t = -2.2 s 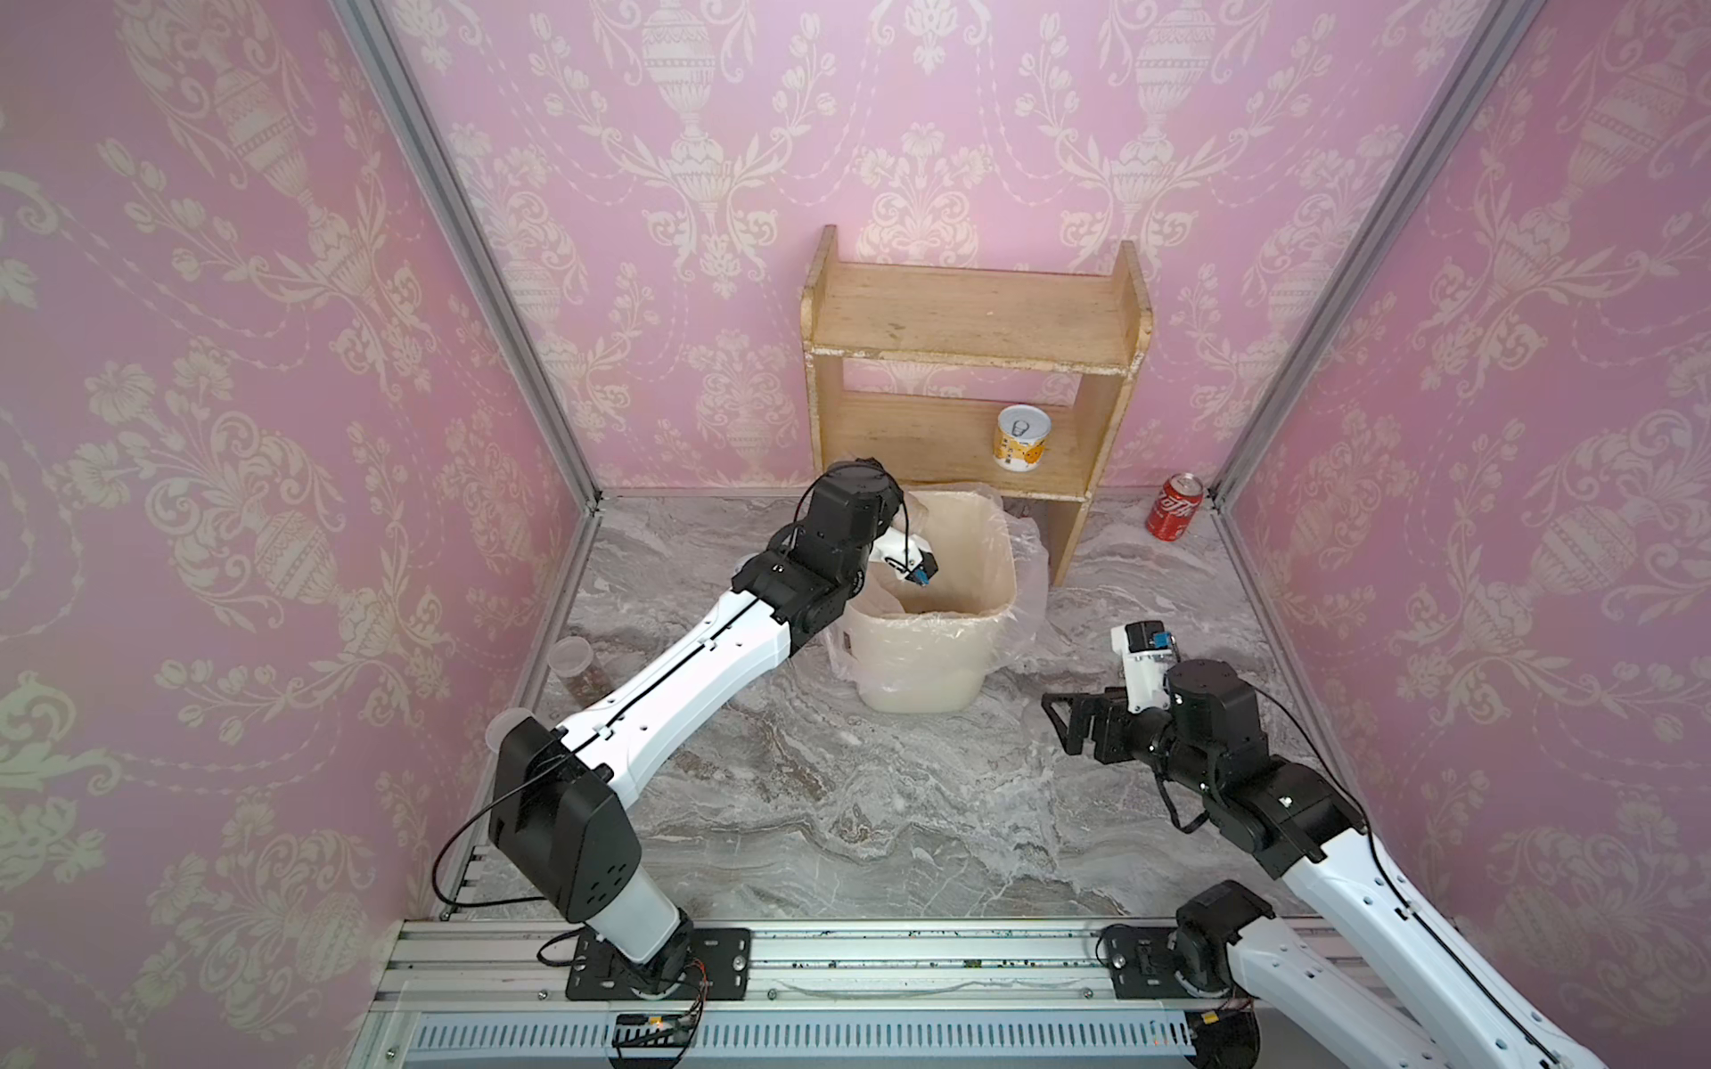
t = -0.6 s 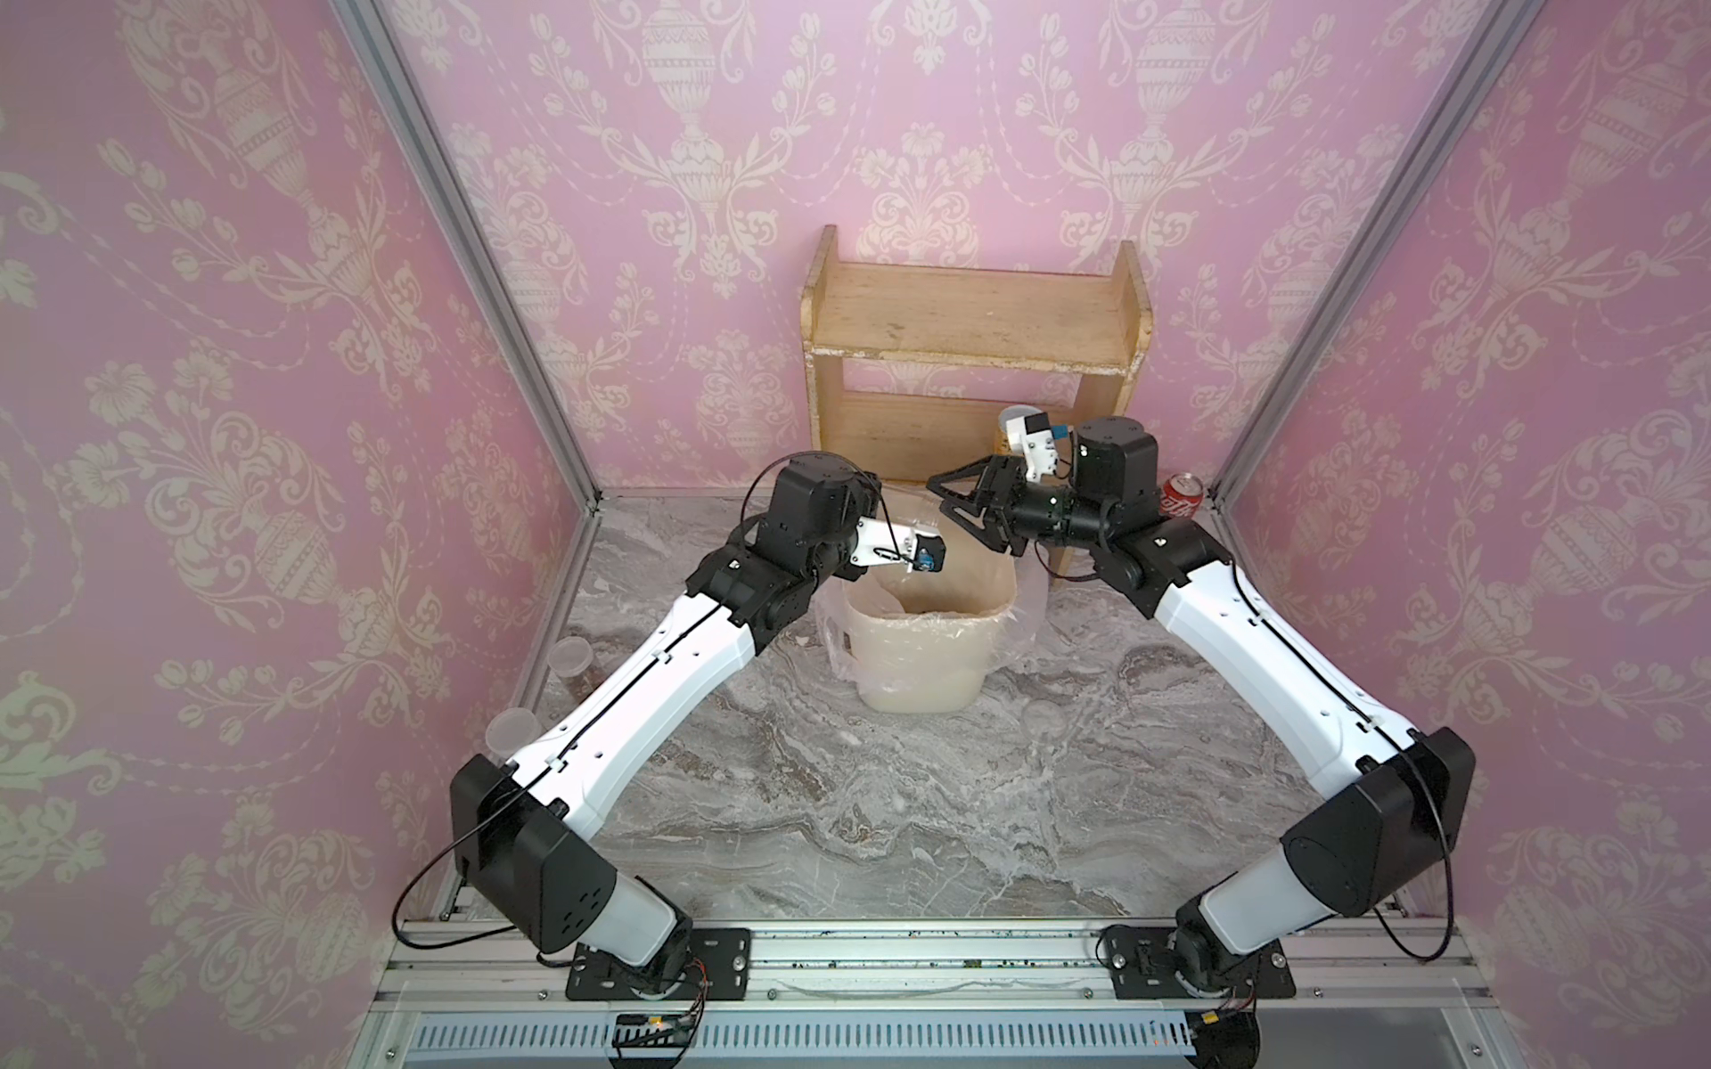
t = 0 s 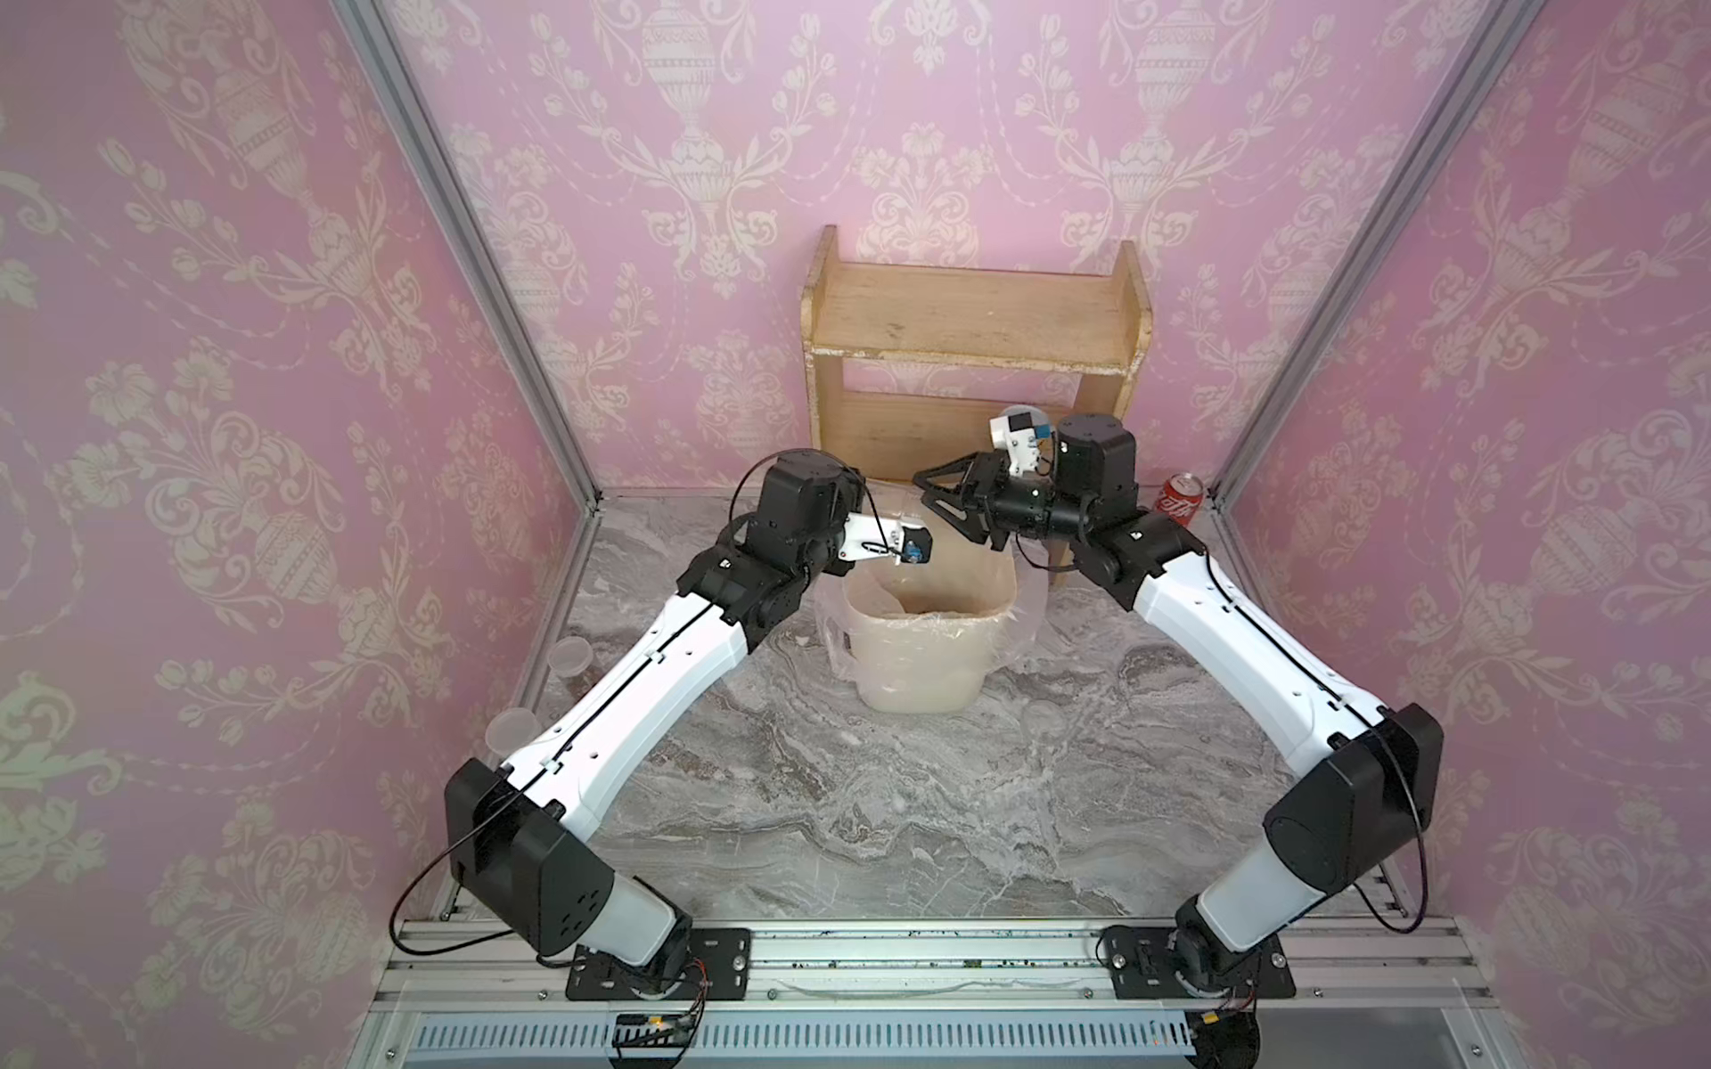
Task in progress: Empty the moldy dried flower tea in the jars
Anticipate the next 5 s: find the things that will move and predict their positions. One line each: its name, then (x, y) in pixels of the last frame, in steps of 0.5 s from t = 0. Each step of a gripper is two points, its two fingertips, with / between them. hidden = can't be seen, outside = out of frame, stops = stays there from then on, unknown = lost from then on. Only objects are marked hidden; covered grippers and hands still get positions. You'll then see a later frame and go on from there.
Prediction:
empty clear plastic jar: (885, 518) (886, 515) (888, 513) (890, 510) (893, 507) (908, 505) (909, 492) (907, 481) (896, 480) (885, 479) (878, 481)
robot's left gripper: (855, 473)/(850, 522) (863, 473)/(857, 522) (867, 472)/(862, 521) (868, 478)/(864, 527) (869, 474)/(869, 532) (851, 449)/(870, 524) (768, 422)/(858, 452) (779, 463)/(824, 425) (833, 486)/(848, 435) (851, 482)/(853, 437) (851, 476)/(848, 438)
robot's right gripper: (914, 477)/(921, 497) (915, 489)/(924, 510) (907, 492)/(915, 511) (897, 496)/(900, 507) (900, 488)/(901, 493) (916, 495)/(917, 498) (923, 478)/(923, 481) (924, 462)/(923, 464) (903, 470)/(903, 473) (886, 464)/(886, 467) (886, 460)/(885, 469)

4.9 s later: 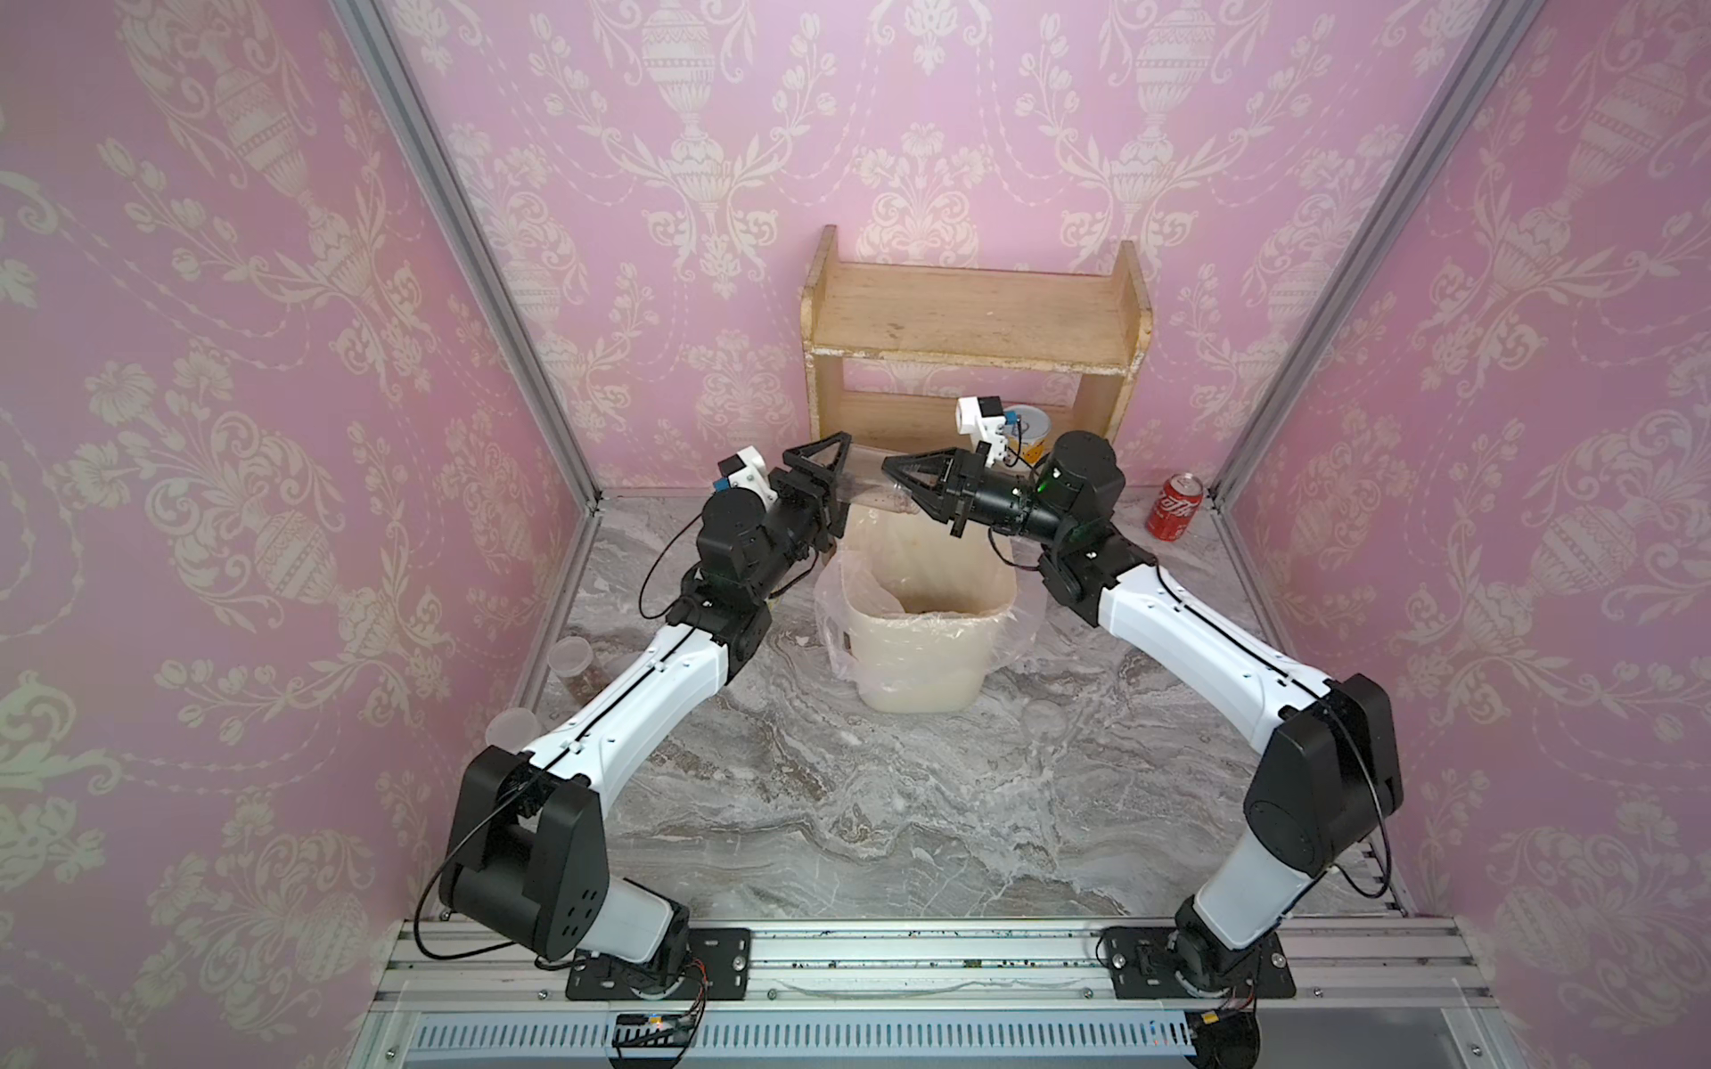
empty clear plastic jar: (877, 478) (883, 493) (889, 507) (901, 524) (925, 546) (920, 529) (925, 532) (912, 521) stops
robot's left gripper: (852, 476)/(848, 437) (850, 481)/(850, 446) (838, 475)/(859, 447) (877, 475)/(925, 475) (899, 491)/(948, 506) (903, 478)/(952, 488) (905, 477)/(954, 489) (897, 472)/(946, 483) (903, 475)/(952, 485) (906, 474)/(955, 486) (917, 477)/(966, 489)
robot's right gripper: (885, 462)/(885, 465) (907, 461)/(908, 488) (942, 491)/(961, 518) (997, 564)/(1046, 565) (1012, 609)/(1064, 608) (1015, 620)/(1067, 618) (1016, 624)/(1074, 620) (1022, 638)/(1078, 621) stops

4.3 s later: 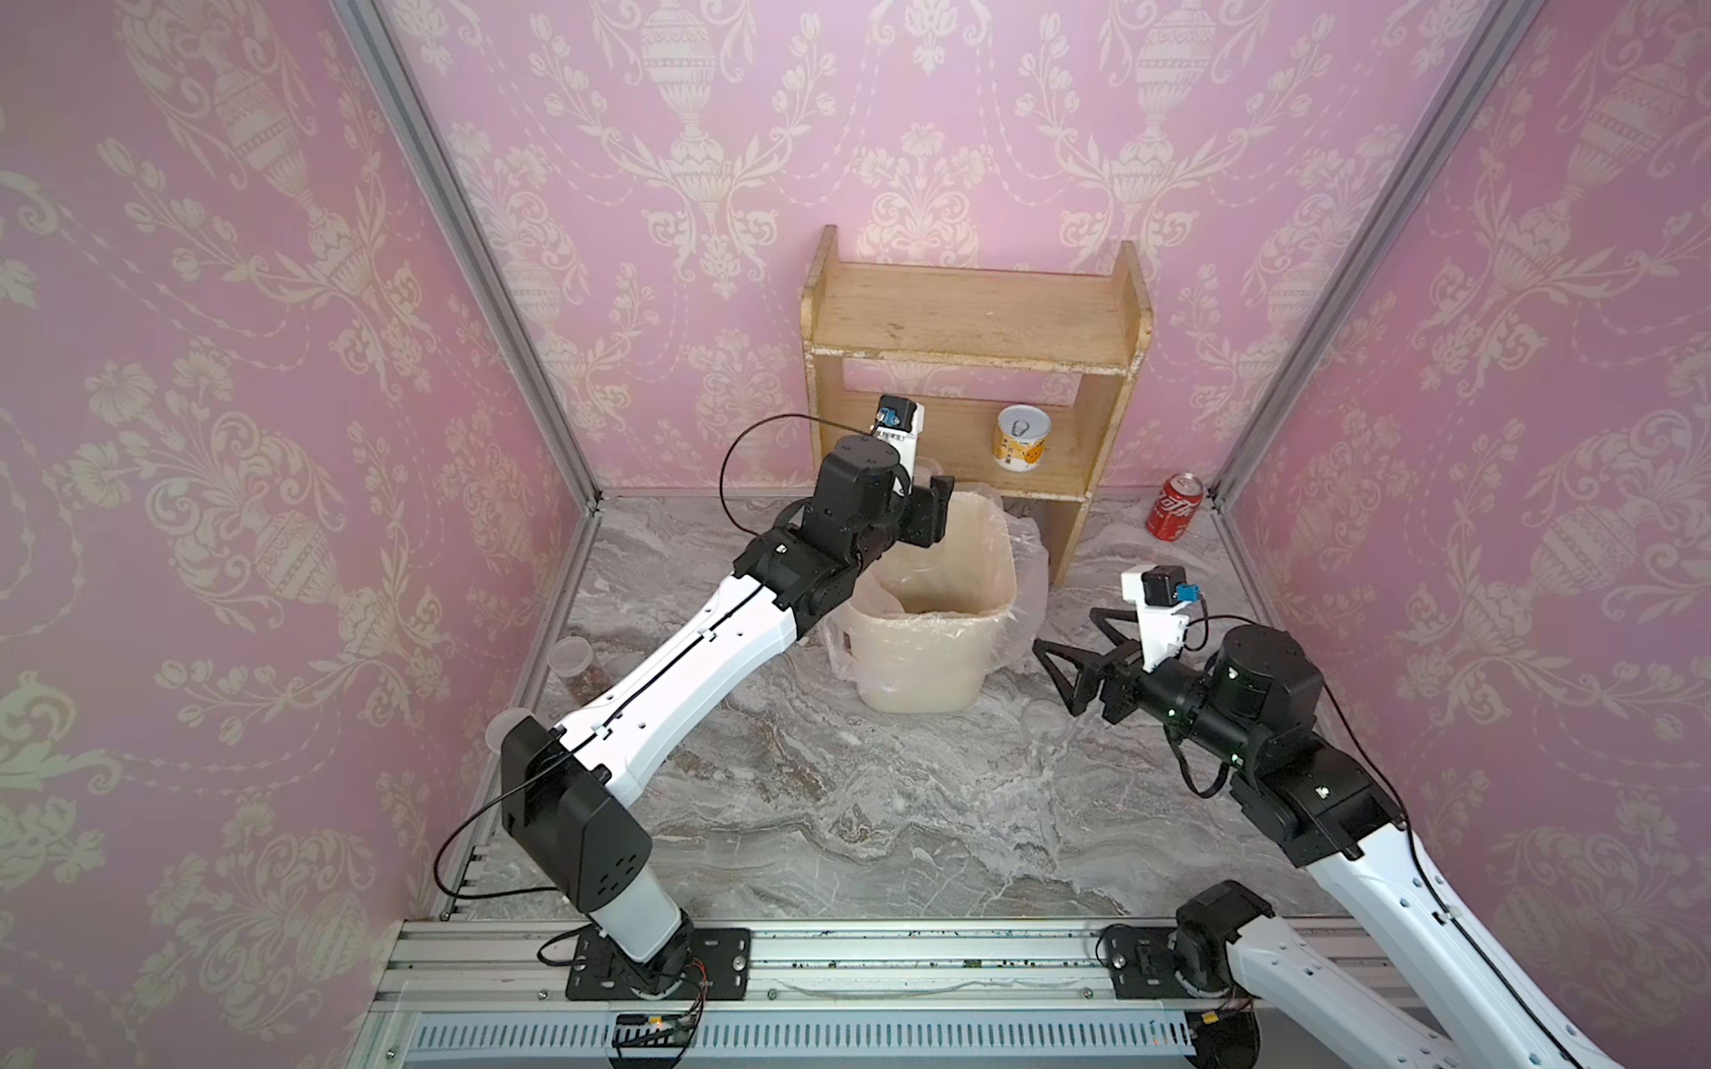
robot's left gripper: (903, 472)/(952, 484) (901, 479)/(949, 489) (916, 474)/(965, 489) (886, 470)/(934, 477) (894, 472)/(943, 483) (909, 470)/(958, 487) (907, 475)/(955, 489) (884, 463)/(926, 457) (899, 464)/(924, 445) stops
robot's right gripper: (1034, 643)/(1089, 613) (1034, 643)/(1089, 613) (1034, 642)/(1088, 613) (1034, 642)/(1089, 614) (1035, 641)/(1089, 614) (1035, 642)/(1090, 615) (1039, 645)/(1093, 619) (1041, 611)/(1083, 602) (1008, 552)/(1032, 567) (986, 514)/(999, 542) (975, 496)/(980, 525)

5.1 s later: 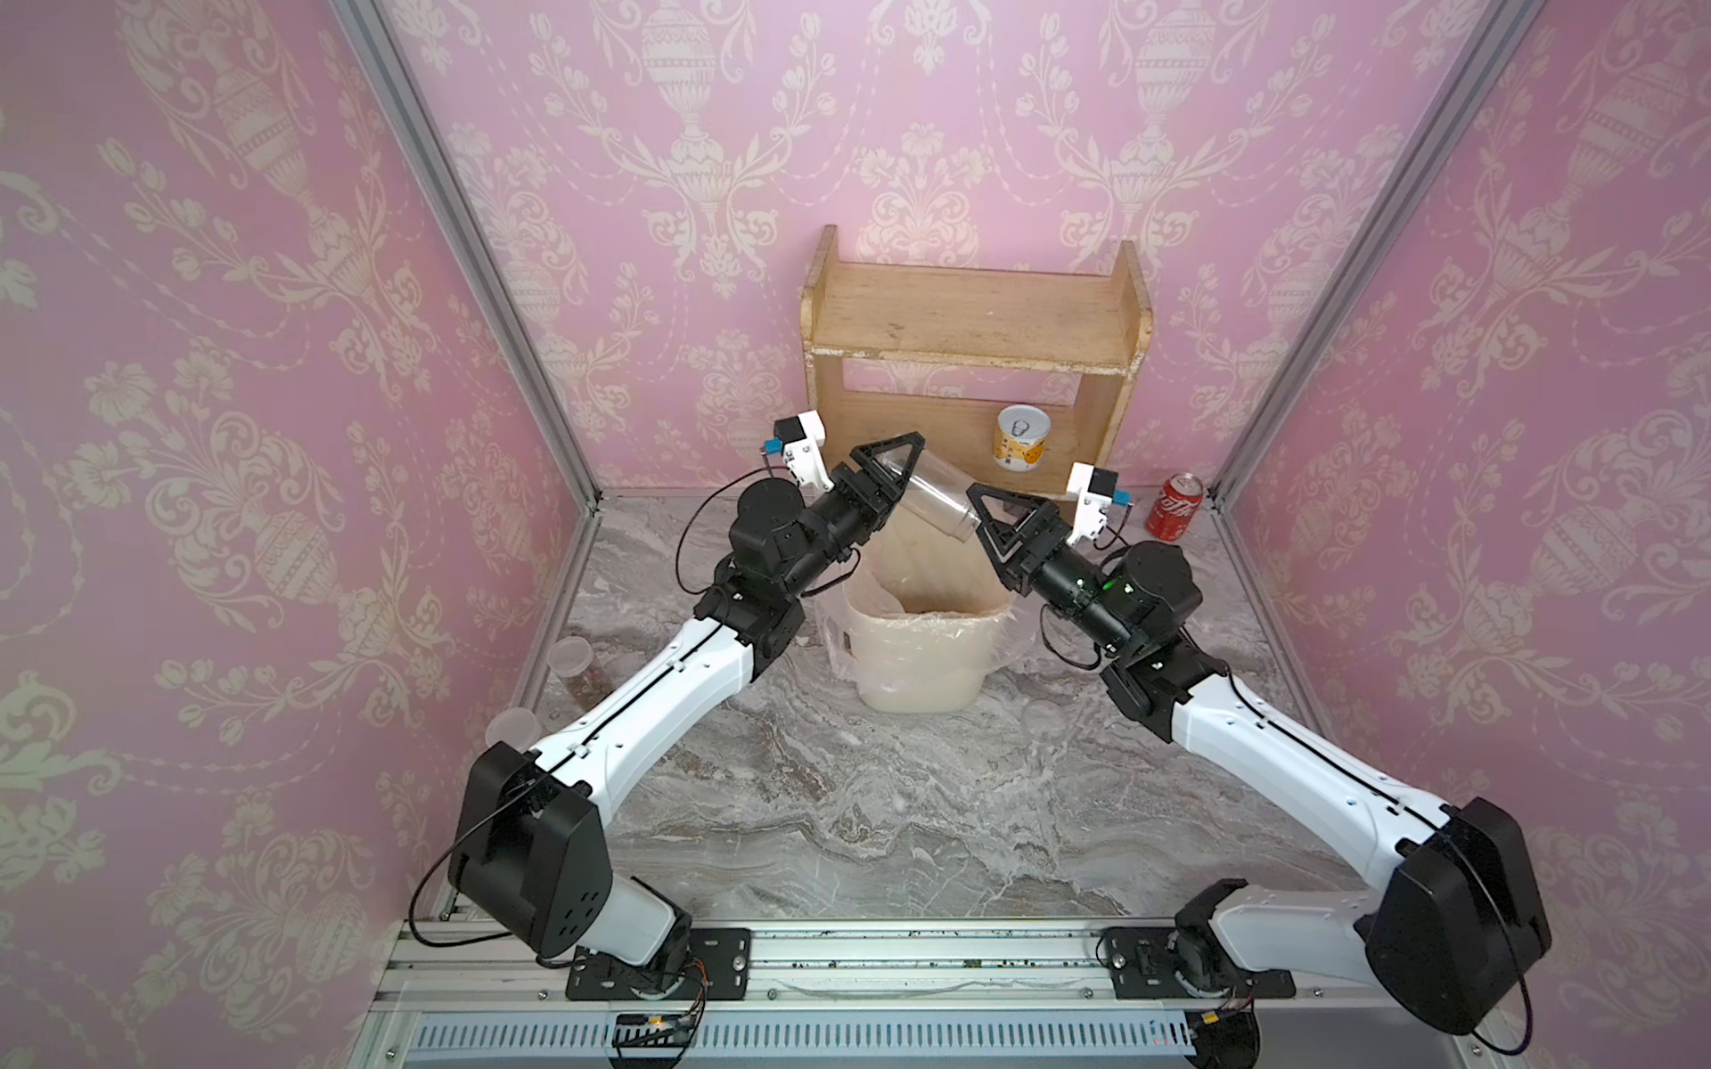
empty clear plastic jar: (928, 489) (929, 489) (930, 489) (930, 489) (930, 489) (964, 506) (1030, 539) (1097, 637) (1077, 684) (1061, 705) (1054, 715)
robot's left gripper: (904, 463)/(918, 438) (905, 465)/(918, 439) (905, 464)/(918, 437) (905, 464)/(916, 437) (904, 465)/(916, 437) (883, 478)/(918, 448) (814, 497)/(883, 512) (831, 565)/(891, 605) stops
robot's right gripper: (971, 487)/(973, 517) (949, 476)/(945, 502) (936, 472)/(929, 495) (935, 472)/(928, 493) (935, 472)/(928, 493) (950, 480)/(949, 497) (1022, 537)/(1049, 535) (1088, 642)/(1135, 633) (1062, 712)/(1108, 702) (1047, 744)/(1091, 735) (1041, 751)/(1085, 742)

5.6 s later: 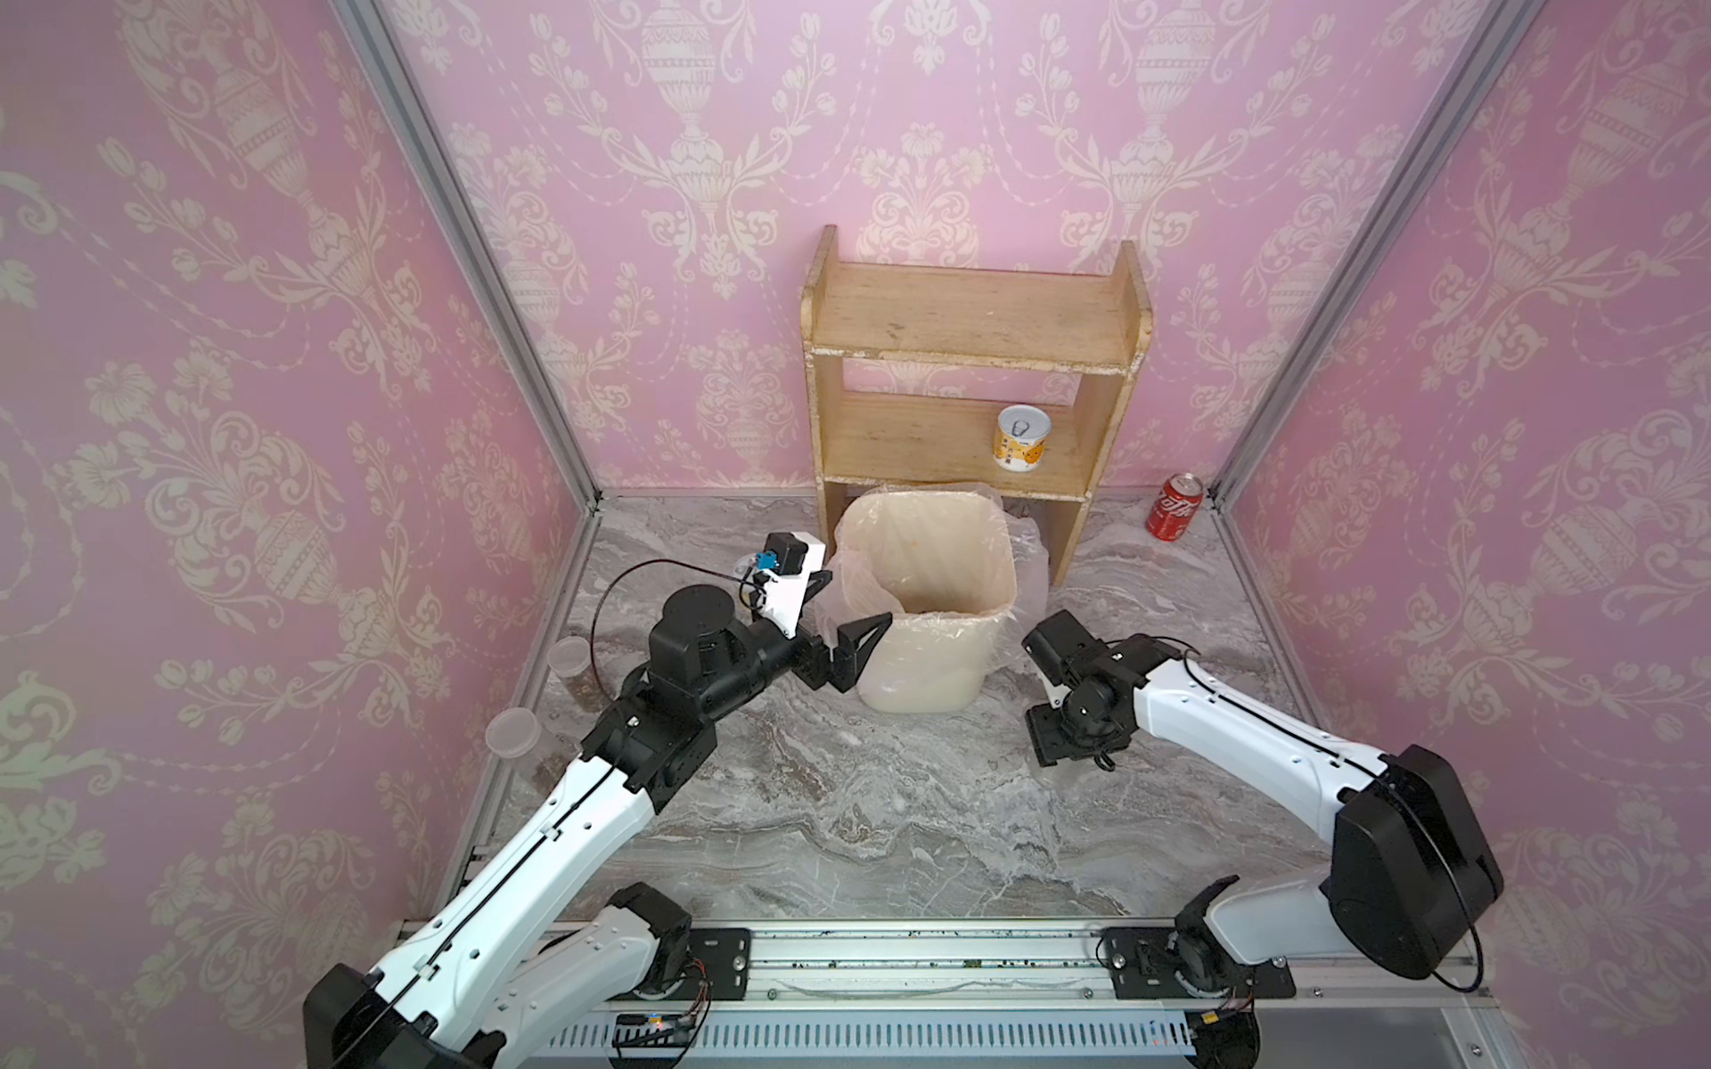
clear jar with dried flower tea: (529, 751) (529, 751) (529, 751) hidden hidden hidden hidden hidden hidden (582, 683) (666, 603)
robot's left gripper: (832, 576)/(890, 618) (829, 576)/(887, 618) (765, 587)/(837, 613) (586, 606)/(679, 596) (520, 683)/(604, 639) (458, 749)/(528, 684) (485, 769)/(539, 707) (499, 761)/(534, 716) (503, 755)/(532, 716) (548, 701)/(583, 667) (623, 592)/(660, 577)
robot's right gripper: (1038, 750)/(1082, 741) (1029, 757)/(1091, 745) (1048, 714)/(1119, 703) (1037, 683)/(1103, 665) (1019, 684)/(1079, 660) (1015, 682)/(1075, 657) (1015, 683)/(1076, 658) (1019, 695)/(1079, 668) (1027, 700)/(1088, 673) (1038, 705)/(1098, 674) (1020, 707)/(1073, 673)

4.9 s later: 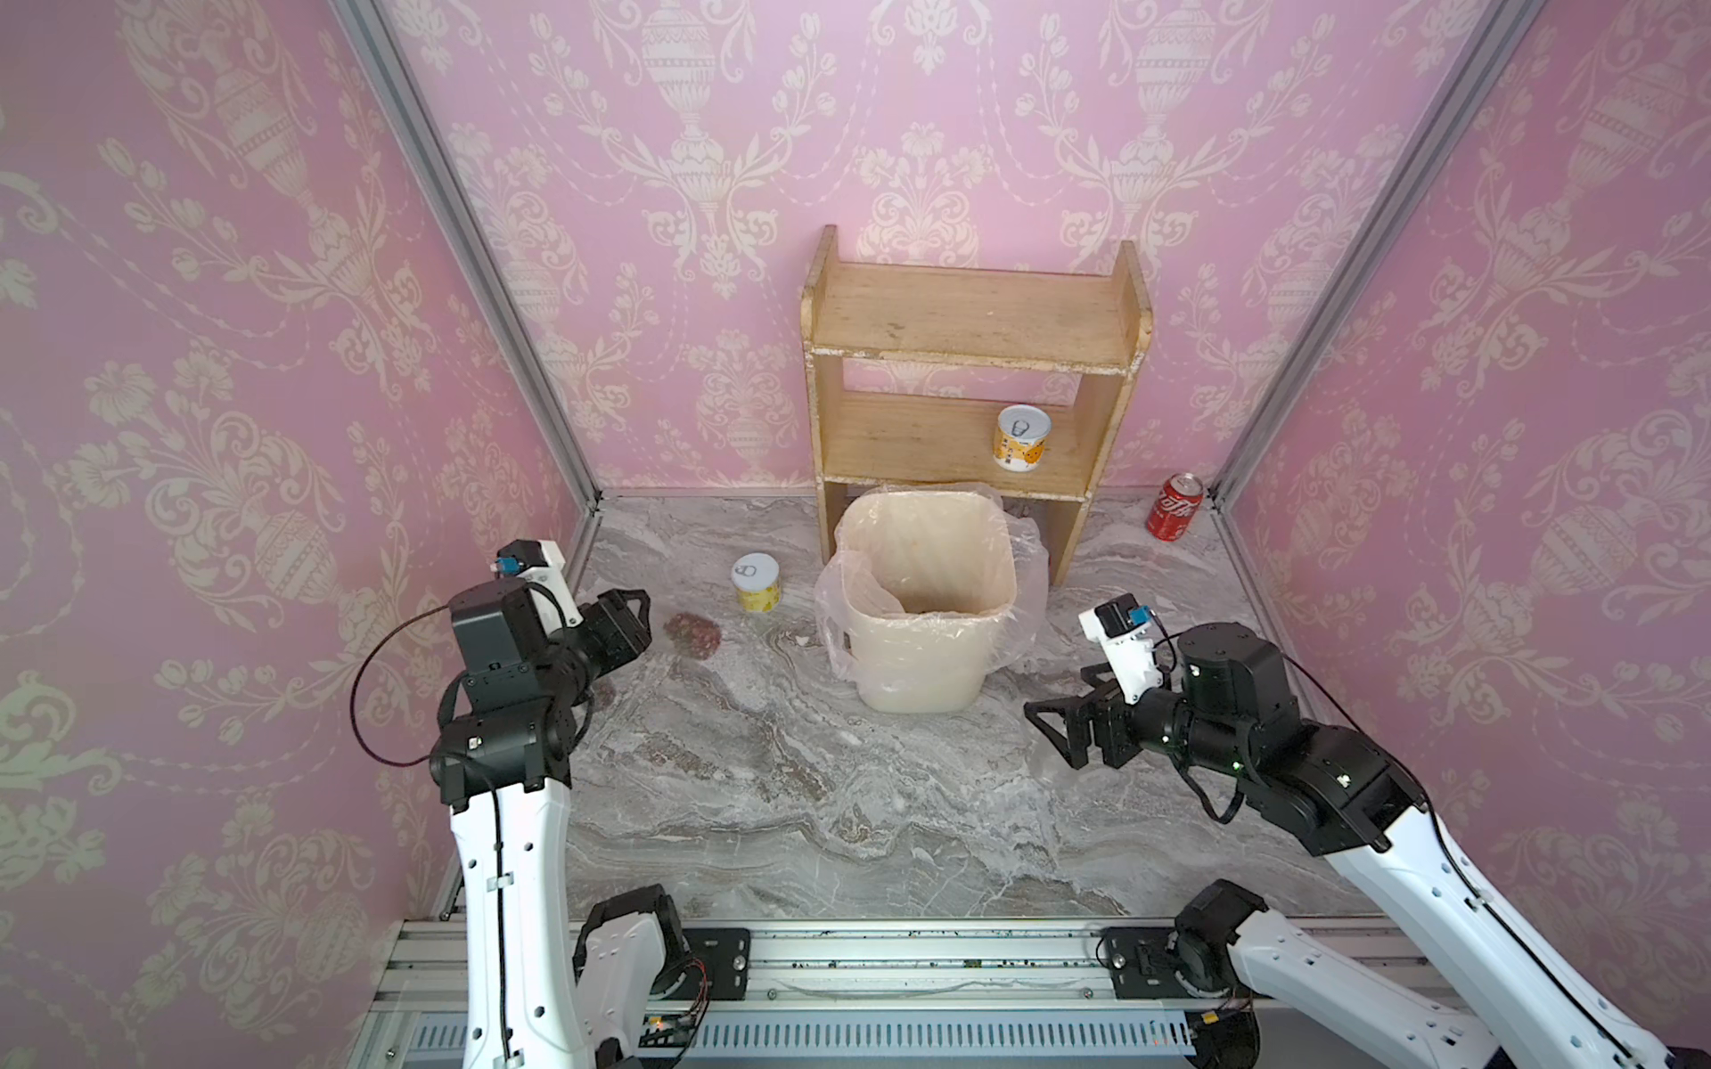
clear jar with dried flower tea: (655, 623) (711, 524) (867, 591) (913, 617) (931, 632) (942, 639) (950, 649) (974, 685) (967, 702) stops
robot's left gripper: (608, 615)/(646, 596) (661, 510)/(693, 510) (835, 538)/(859, 549) (902, 597)/(926, 614) (915, 604)/(938, 620) (922, 607)/(944, 621) (913, 594)/(951, 626) (910, 609)/(927, 670) (922, 633)/(936, 684) (930, 646)/(941, 687) (931, 651)/(942, 683)
robot's right gripper: (1025, 708)/(1079, 674) (996, 697)/(1042, 655) (965, 711)/(1005, 648) (958, 725)/(995, 663) (932, 715)/(968, 661) (932, 703)/(958, 665) (939, 707)/(961, 674) (968, 756)/(984, 716) stops

